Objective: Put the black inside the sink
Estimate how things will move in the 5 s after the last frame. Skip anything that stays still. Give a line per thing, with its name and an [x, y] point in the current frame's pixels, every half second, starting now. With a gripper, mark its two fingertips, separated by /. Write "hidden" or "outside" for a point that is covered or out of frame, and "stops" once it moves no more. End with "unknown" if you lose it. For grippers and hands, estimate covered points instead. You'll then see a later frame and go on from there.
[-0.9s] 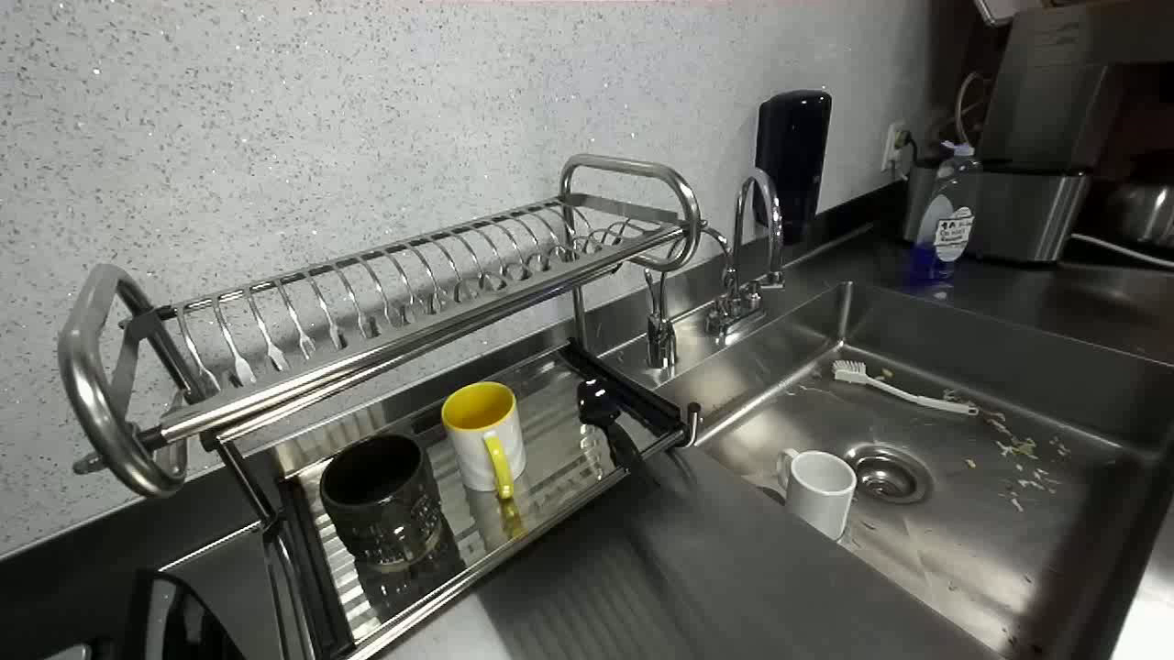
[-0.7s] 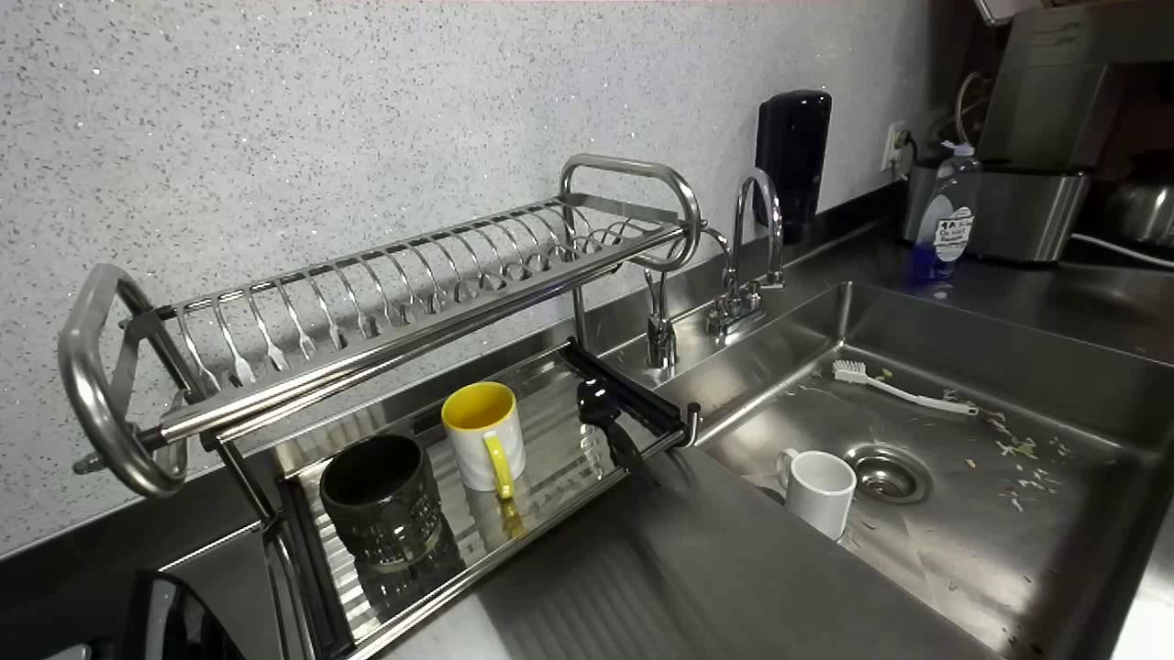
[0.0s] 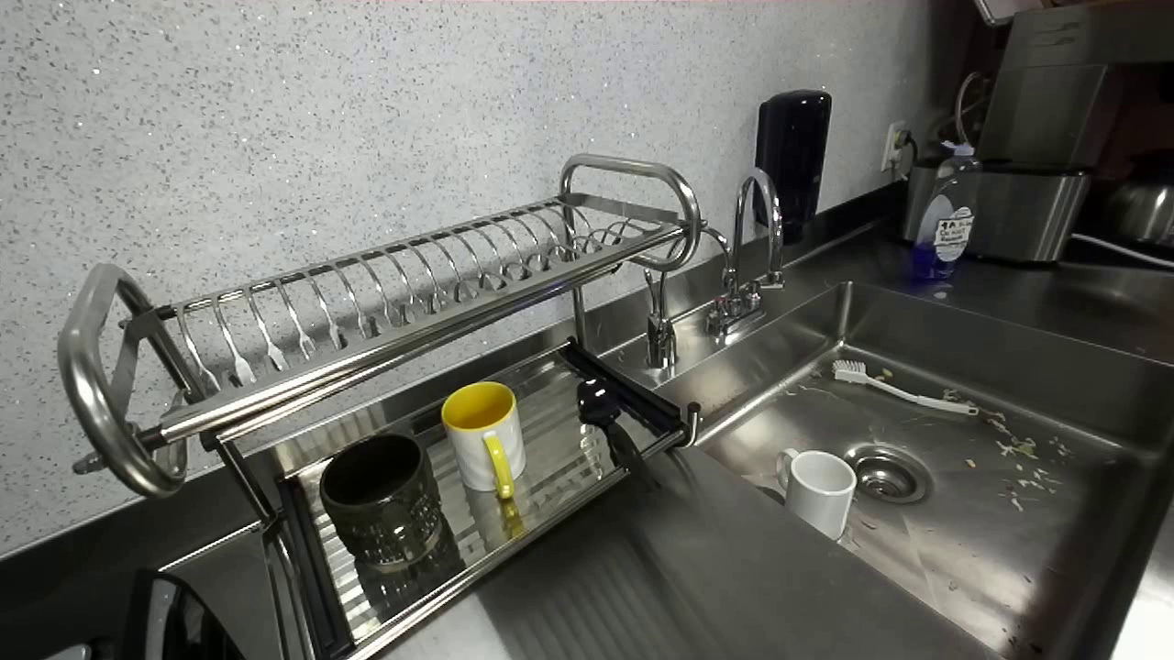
gripper: outside outside [1148, 204]/[1172, 232] [1091, 244]/[1103, 279] [980, 285]/[953, 305] [824, 344]/[774, 360] [774, 383]/[720, 401] [747, 432]/[687, 450] [705, 455]/[641, 478] [687, 457]/[624, 480] [665, 470]/[616, 488]

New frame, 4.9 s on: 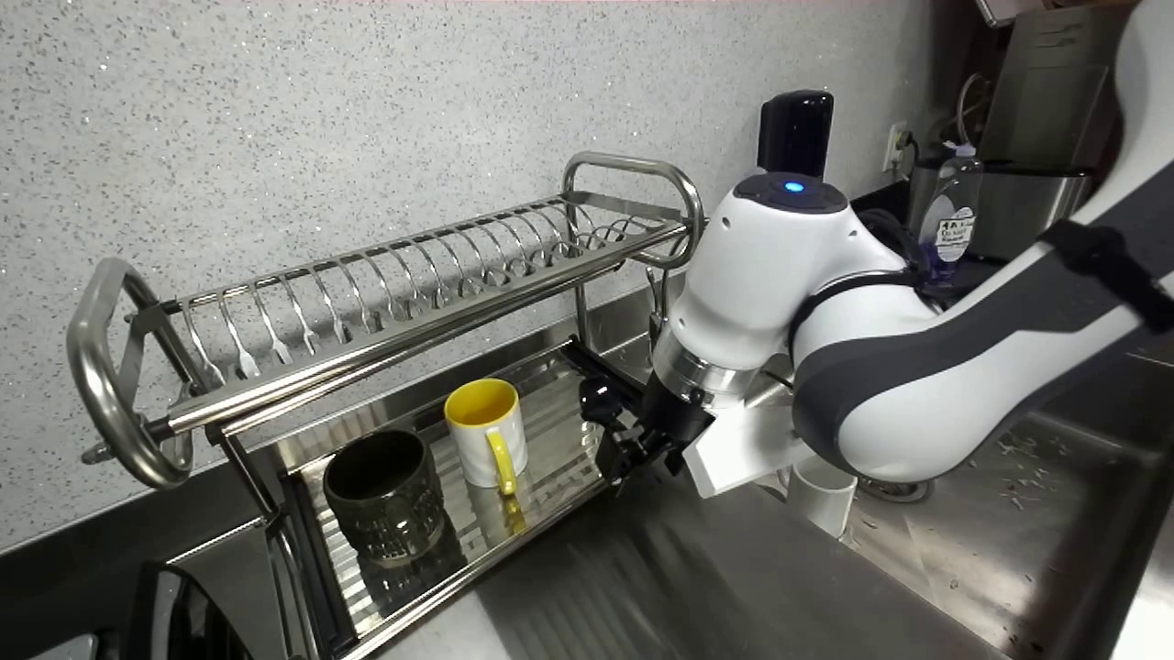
black plastic scoop: [613, 429] [594, 431] [594, 425] [645, 395] [740, 352] [811, 338] [882, 324] [901, 343] [911, 366] [922, 389] [920, 418]
gripper: [669, 467]/[615, 487] [637, 481]/[619, 488] [635, 474]/[621, 479] [692, 467]/[677, 472] [792, 389]/[776, 389] [892, 352]/[877, 351] [928, 373]/[912, 371] [954, 374]/[939, 372] [968, 410]/[952, 407] [946, 419]/[931, 417] [949, 436]/[935, 435]

